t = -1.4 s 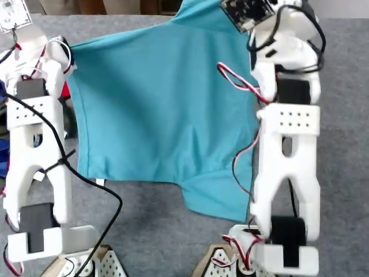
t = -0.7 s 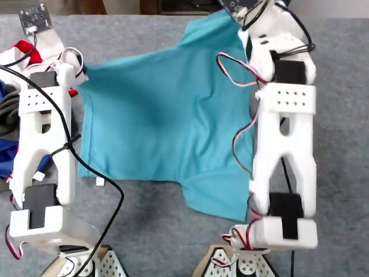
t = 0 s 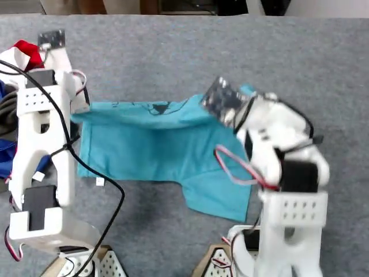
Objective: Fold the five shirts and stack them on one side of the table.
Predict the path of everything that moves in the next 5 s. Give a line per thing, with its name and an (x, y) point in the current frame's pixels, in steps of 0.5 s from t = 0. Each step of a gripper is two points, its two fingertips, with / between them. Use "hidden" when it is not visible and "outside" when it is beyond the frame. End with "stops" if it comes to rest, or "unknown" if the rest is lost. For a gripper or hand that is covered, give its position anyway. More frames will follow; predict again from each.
left gripper: (81, 117)/(85, 115) (86, 134)/(89, 132) (90, 151)/(94, 150) (93, 162)/(97, 161) (89, 165)/(97, 162) (81, 163)/(95, 159) (84, 151)/(98, 146) (84, 149)/(96, 143) (82, 152)/(93, 147) stops
right gripper: (244, 125)/(249, 122) (244, 154)/(250, 151) (245, 182)/(250, 180) (244, 199)/(250, 197) (243, 203)/(255, 192) (242, 202)/(263, 179) (233, 179)/(253, 161) (217, 166)/(233, 155) (210, 173)/(225, 163) (209, 181)/(223, 173) (207, 195)/(216, 187)

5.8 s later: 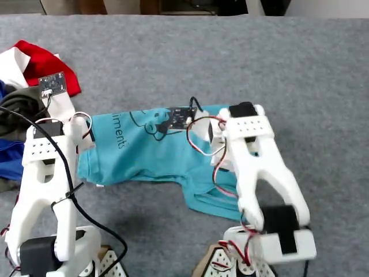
left gripper: (81, 152)/(92, 147) (81, 152)/(92, 147) (81, 152)/(92, 147) (81, 152)/(92, 147) (81, 152)/(92, 147) (81, 152)/(92, 147) (82, 152)/(92, 147) (81, 151)/(92, 146) (81, 148)/(91, 143) (80, 139)/(90, 134) (81, 125)/(89, 121)
right gripper: (226, 170)/(234, 162) (229, 187)/(235, 179) (219, 209)/(224, 201) (217, 204)/(223, 194) (215, 198)/(222, 187) (213, 197)/(219, 184) (210, 198)/(216, 188) (209, 195)/(214, 187) (217, 180)/(222, 173) (224, 163)/(229, 157) (231, 144)/(236, 139)

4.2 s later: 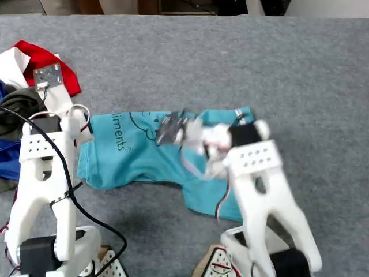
left gripper: (80, 147)/(91, 142) (81, 133)/(90, 129) (81, 120)/(89, 116) (81, 106)/(88, 103) (100, 118)/(106, 116) (103, 150)/(109, 151) (90, 158)/(96, 159) (92, 142)/(97, 142) (92, 130)/(98, 129) (79, 127)/(85, 126) (78, 130)/(83, 128)
right gripper: (220, 175)/(225, 168) (227, 156)/(232, 150) (233, 137)/(239, 132) (240, 118)/(245, 114) (244, 119)/(253, 113) (241, 134)/(252, 127) (242, 141)/(252, 135) (235, 162)/(246, 154) (221, 188)/(231, 177) (210, 206)/(220, 191) (209, 208)/(219, 193)

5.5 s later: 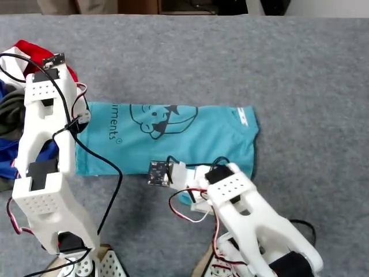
teal printed t-shirt: (175, 149) (175, 149) (175, 150) (175, 150) (175, 150) (175, 150) (175, 150) (174, 152) (173, 153) (170, 148) (165, 144)
right gripper: (208, 211)/(217, 194) (208, 209)/(216, 193) (208, 210)/(216, 195) (209, 210)/(216, 196) (210, 211)/(218, 198) (208, 215)/(216, 202) (209, 215)/(214, 206) (209, 214)/(213, 207) (208, 203)/(211, 199) (208, 167)/(211, 162) (204, 147)/(208, 143)

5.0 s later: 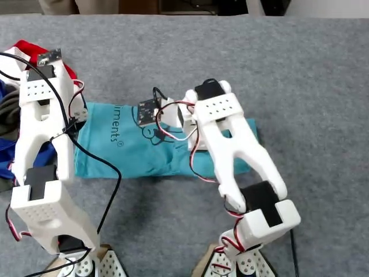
teal printed t-shirt: (165, 144) (165, 144) (165, 144) (165, 144) (165, 144) (165, 144) (165, 144) (164, 143) (160, 141) (169, 141) (184, 142)
left gripper: (74, 131)/(80, 129) (73, 133)/(80, 131) (67, 133)/(82, 127) (71, 138)/(91, 134) (71, 139)/(91, 136) (73, 143)/(94, 141) (76, 143)/(95, 141) (81, 142)/(91, 141) (80, 130)/(86, 129) (113, 123)/(118, 123) (165, 128)/(170, 130)
right gripper: (204, 147)/(208, 143) (213, 160)/(219, 146) (221, 151)/(232, 141) (242, 133)/(257, 124) (242, 134)/(257, 125) (242, 134)/(257, 125) (242, 136)/(256, 128) (242, 137)/(255, 128) (254, 133)/(268, 126) (288, 137)/(301, 134) (312, 143)/(324, 143)

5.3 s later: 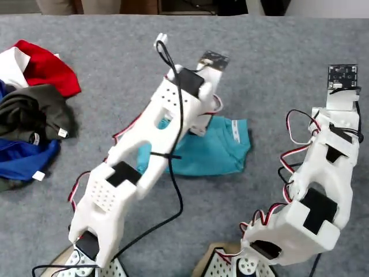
teal printed t-shirt: (192, 142) (197, 142) (204, 143) (201, 144) (201, 146) (201, 146) (201, 146) (203, 148) (207, 149) (203, 148) (200, 146)
left gripper: (194, 133)/(199, 134) (218, 141)/(223, 143) (237, 145)/(243, 148) (230, 130)/(239, 134) (172, 107)/(180, 107) (131, 105)/(139, 104) (118, 123)/(126, 121) (114, 127)/(122, 126) (112, 126)/(120, 125) (128, 123)/(136, 123) (144, 119)/(152, 120)
right gripper: (318, 144)/(330, 144) (318, 144)/(330, 144) (318, 144)/(330, 144) (316, 144)/(328, 145) (272, 131)/(286, 125) (227, 127)/(241, 117) (216, 136)/(229, 126) (230, 153)/(239, 145) (248, 171)/(254, 166) (247, 154)/(252, 149) (245, 137)/(251, 132)

